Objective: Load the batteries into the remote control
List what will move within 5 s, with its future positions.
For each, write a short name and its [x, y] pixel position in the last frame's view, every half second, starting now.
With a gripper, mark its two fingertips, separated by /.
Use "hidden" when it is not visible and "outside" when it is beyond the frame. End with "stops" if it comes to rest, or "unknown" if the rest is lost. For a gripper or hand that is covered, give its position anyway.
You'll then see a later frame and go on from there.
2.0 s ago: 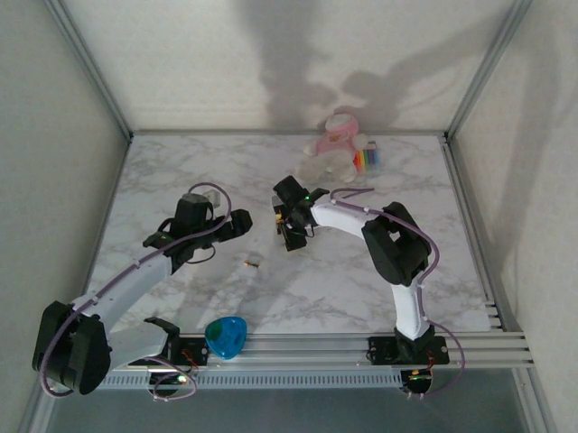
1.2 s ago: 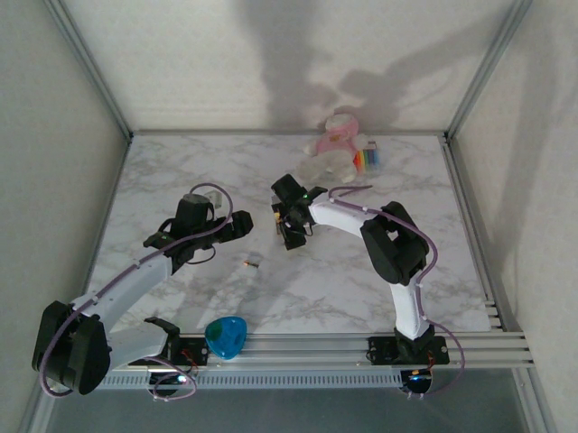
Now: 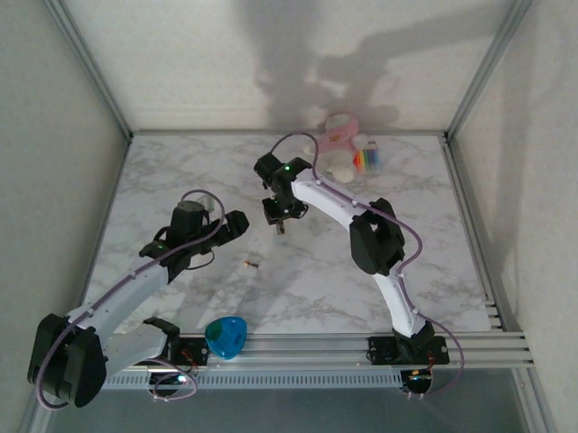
robot's right gripper: [275, 221]/[286, 218] [274, 222]/[283, 218] [274, 224]/[283, 221] [275, 225]/[280, 224] [276, 225]/[280, 224] [278, 218]/[282, 218] [278, 220]/[281, 220] [277, 224]/[280, 223] [274, 224]/[282, 224] [271, 226]/[286, 226] [275, 218]/[301, 232]

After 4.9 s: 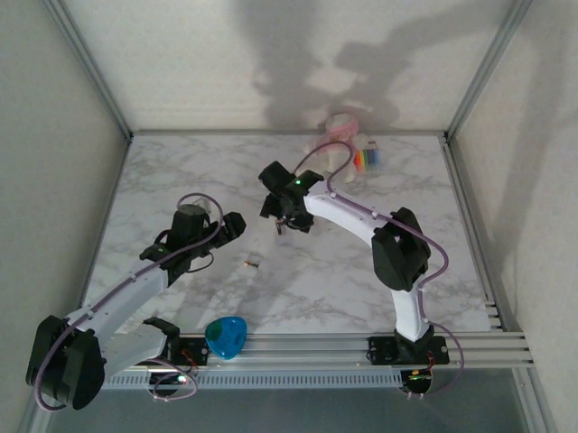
robot's left gripper: [215, 235]/[239, 221] [212, 231]/[237, 218] [213, 228]/[239, 216] [214, 228]/[240, 217] [214, 228]/[240, 217] [214, 229]/[241, 218] [216, 230]/[241, 220] [238, 218]/[239, 218] [252, 216]/[252, 216] [258, 215]/[258, 215] [258, 215]/[258, 215]
robot's right gripper: [272, 215]/[298, 225] [277, 217]/[293, 240] [276, 220]/[289, 244] stops

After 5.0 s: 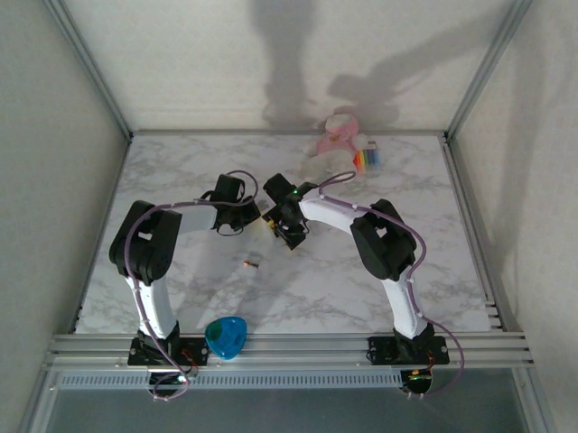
robot's left gripper: [258, 215]/[258, 215] [258, 215]/[258, 215] [258, 215]/[258, 215] [259, 214]/[259, 214] [259, 214]/[259, 214] [258, 214]/[259, 214] [258, 215]/[259, 214] [242, 197]/[254, 190] [188, 212]/[212, 192] [172, 232]/[196, 209] [172, 235]/[196, 212]
robot's right gripper: [271, 226]/[287, 244] [269, 225]/[287, 244] [269, 225]/[287, 243] [274, 227]/[289, 244] [274, 229]/[289, 245] [274, 231]/[289, 246] [273, 229]/[290, 245] [277, 224]/[300, 234] [264, 239]/[285, 235] [250, 273]/[267, 262] [250, 272]/[267, 262]

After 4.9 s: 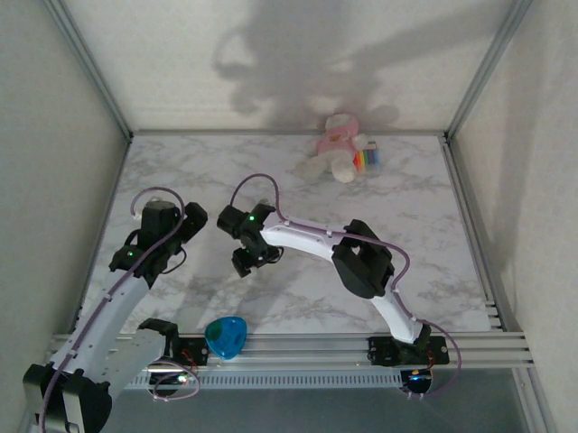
robot's left gripper: [172, 235]/[196, 212] [177, 238]/[200, 217] [196, 243]/[213, 231] [201, 247]/[216, 238] [202, 246]/[216, 237] [214, 250]/[229, 243] [237, 253]/[253, 250] [240, 253]/[257, 254] [243, 254]/[260, 255] [247, 254]/[260, 257] [255, 256]/[257, 257]
robot's right gripper: [247, 272]/[265, 262] [264, 268]/[279, 260] [268, 261]/[284, 254] [256, 271]/[271, 262] [258, 267]/[273, 261] [267, 259]/[284, 255] [292, 253]/[311, 251] [297, 255]/[316, 254] [298, 259]/[317, 258] stops

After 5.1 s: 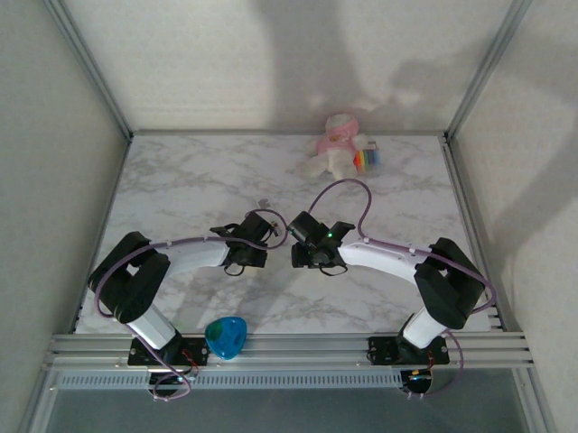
robot's left gripper: [256, 256]/[258, 256] [266, 257]/[267, 257] [282, 234]/[282, 234] [277, 222]/[277, 222] [275, 225]/[275, 225] [275, 225]/[276, 225] [272, 227]/[279, 223] [254, 206]/[275, 197] [231, 194]/[253, 185] [226, 196]/[249, 186] [229, 198]/[251, 189]
robot's right gripper: [299, 259]/[318, 259] [306, 249]/[325, 250] [321, 241]/[340, 244] [325, 241]/[343, 244] [326, 241]/[344, 244] [325, 241]/[343, 245] [324, 241]/[342, 244] [311, 242]/[330, 244] [275, 241]/[299, 238] [276, 242]/[302, 235] [290, 234]/[315, 228]

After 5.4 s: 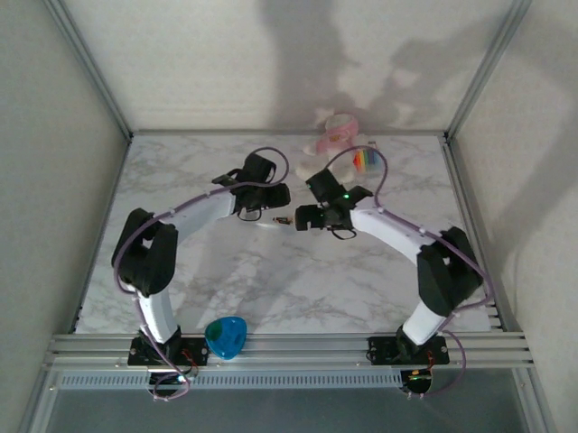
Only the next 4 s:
robot's left gripper: [262, 202]/[284, 197] [274, 213]/[294, 212] [267, 213]/[289, 213] [266, 217]/[289, 217] stops
robot's right gripper: [303, 223]/[334, 222] [324, 227]/[354, 232] stops

